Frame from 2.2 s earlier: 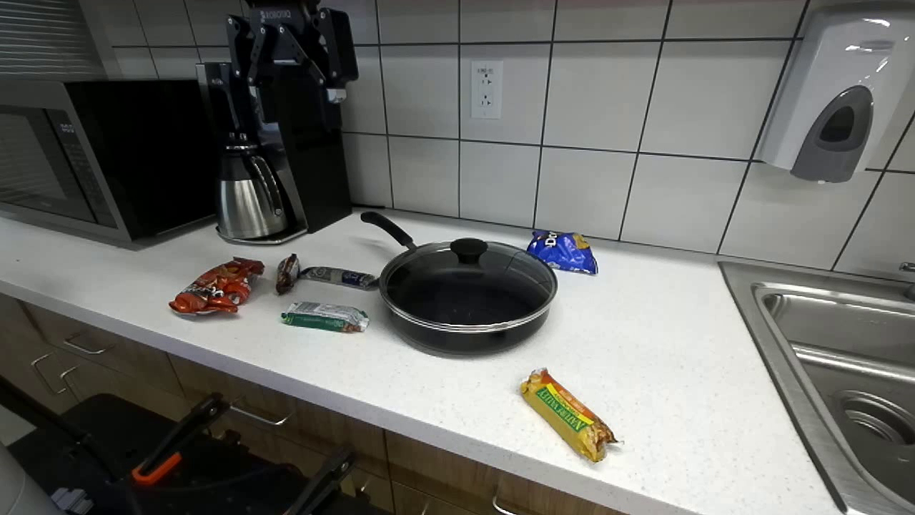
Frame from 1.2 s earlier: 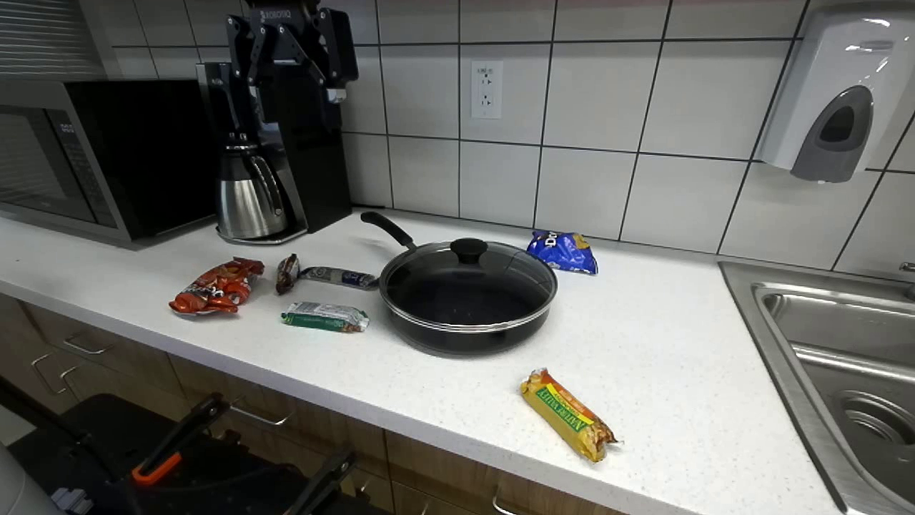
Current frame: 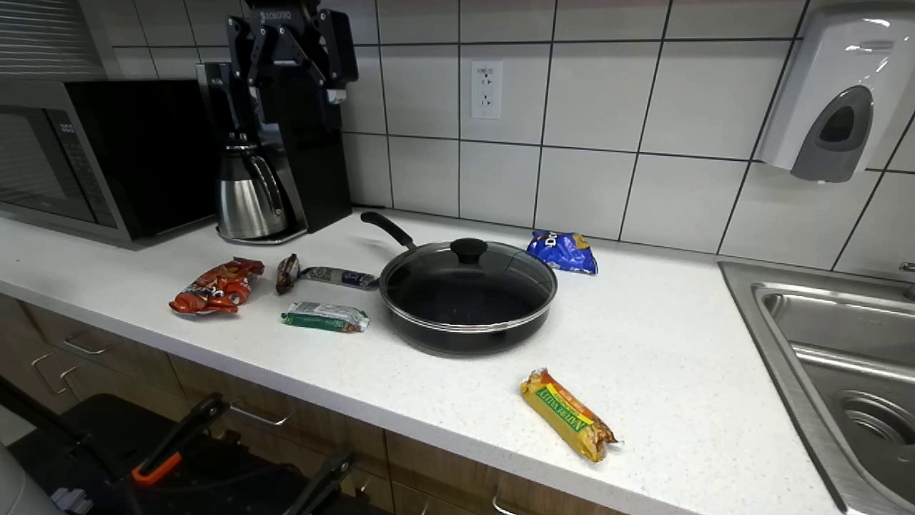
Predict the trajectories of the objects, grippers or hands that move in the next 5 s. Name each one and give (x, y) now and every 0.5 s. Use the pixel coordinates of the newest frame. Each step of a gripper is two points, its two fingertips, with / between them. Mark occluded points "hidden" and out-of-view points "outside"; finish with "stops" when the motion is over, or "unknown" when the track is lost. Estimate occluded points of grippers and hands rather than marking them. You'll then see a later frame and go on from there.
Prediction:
gripper: (331, 127)/(274, 123) (333, 132)/(276, 128) (364, 167)/(311, 158) (412, 201)/(361, 191) (455, 225)/(403, 214) (488, 239)/(437, 226) (495, 246)/(449, 229) (500, 245)/(456, 229) (491, 253)/(449, 238) stops

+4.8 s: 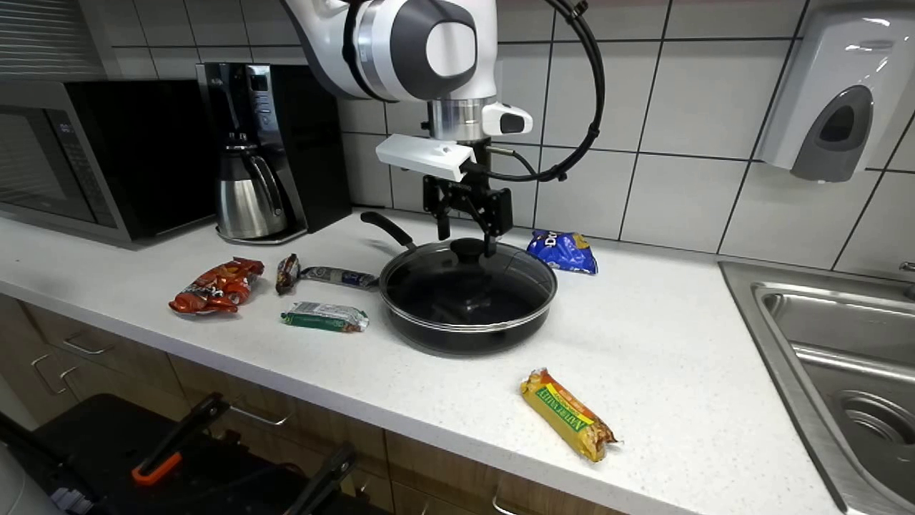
glass lid with black knob: (469, 283) (469, 283) (470, 280) (473, 273) (494, 267) (529, 279) (585, 293) (645, 308) (692, 330) (725, 349) (726, 358)
gripper: (488, 255)/(445, 240) (485, 260)/(454, 251) (485, 259)/(455, 252) (489, 247)/(457, 241) (511, 238)/(477, 231) (545, 249)/(509, 240) (600, 262)/(558, 249) (664, 273)/(616, 256) (725, 298)/(671, 278) (749, 320)/(698, 296) (750, 331)/(702, 307)

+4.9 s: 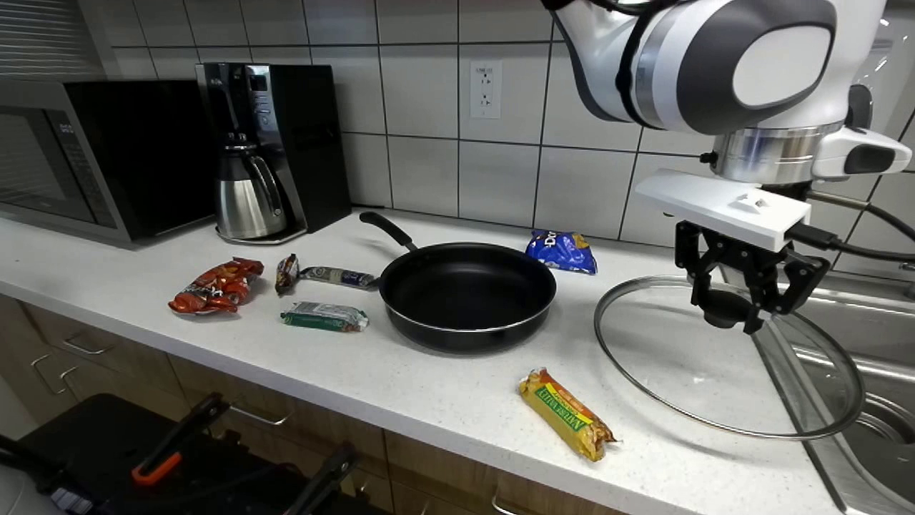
glass lid with black knob: (728, 358) (723, 359) (718, 360) (702, 369) stops
gripper: (750, 331)/(702, 306) (748, 336)/(701, 311) (741, 336)/(695, 312) (727, 343)/(681, 317) (758, 300)/(689, 270) (761, 246)/(686, 221) (752, 230)/(670, 205) (718, 251)/(630, 222) (666, 320)/(569, 285) (666, 341)/(559, 317) (665, 335)/(560, 314)

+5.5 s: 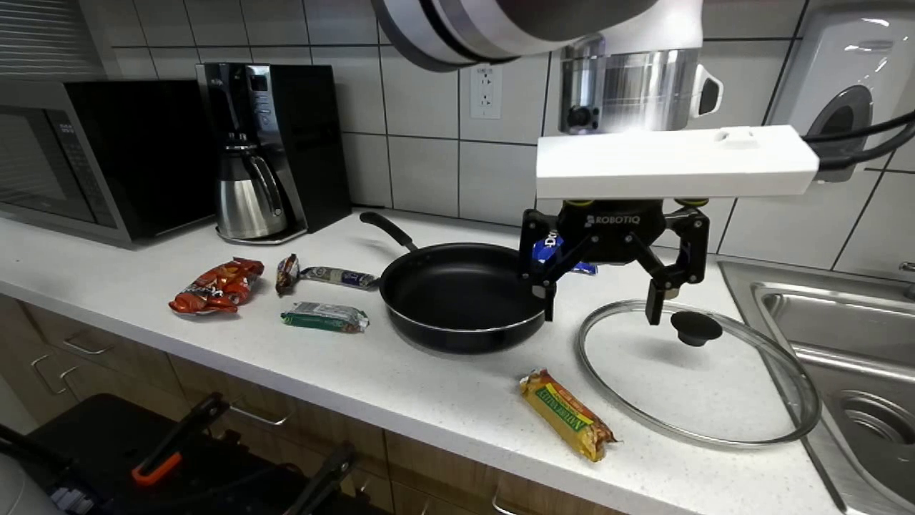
gripper: (647, 319)/(552, 316) (634, 332)/(546, 337) (616, 349)/(535, 358) (615, 365)/(537, 377) (614, 366)/(536, 378) (586, 372)/(513, 383) (577, 403)/(505, 416) (583, 405)/(511, 420) (568, 414)/(528, 423) (568, 419)/(536, 427) (581, 401)/(551, 412)

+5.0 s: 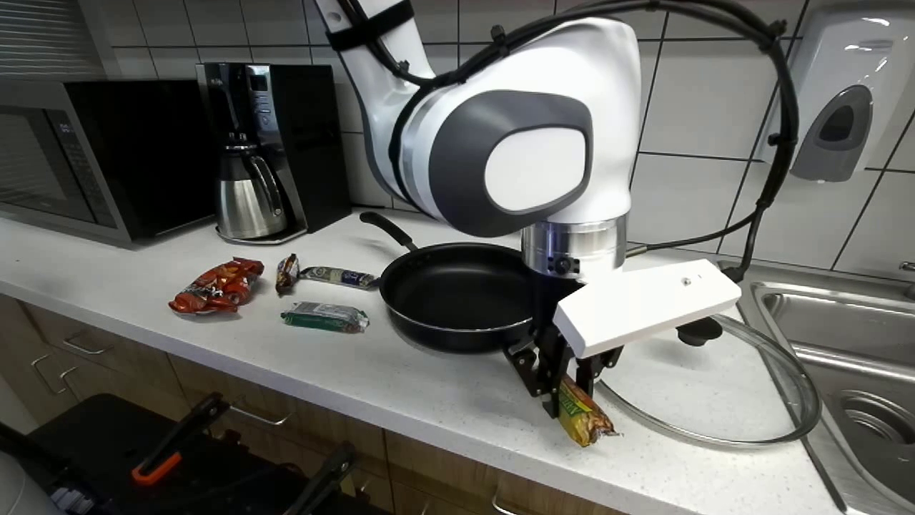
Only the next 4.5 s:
yellow Nature Valley granola bar: (573, 405) (577, 353) (563, 315) (540, 292) (529, 287) (518, 283) (510, 283) (505, 289) (500, 295) (500, 295)
gripper: (581, 401)/(551, 412) (584, 348)/(557, 361) (570, 310)/(543, 322) (548, 286)/(522, 296) (540, 287)/(515, 293) (527, 281)/(503, 283) (525, 285)/(502, 283) (528, 280)/(486, 276) (520, 261)/(468, 258) (519, 265)/(467, 262)

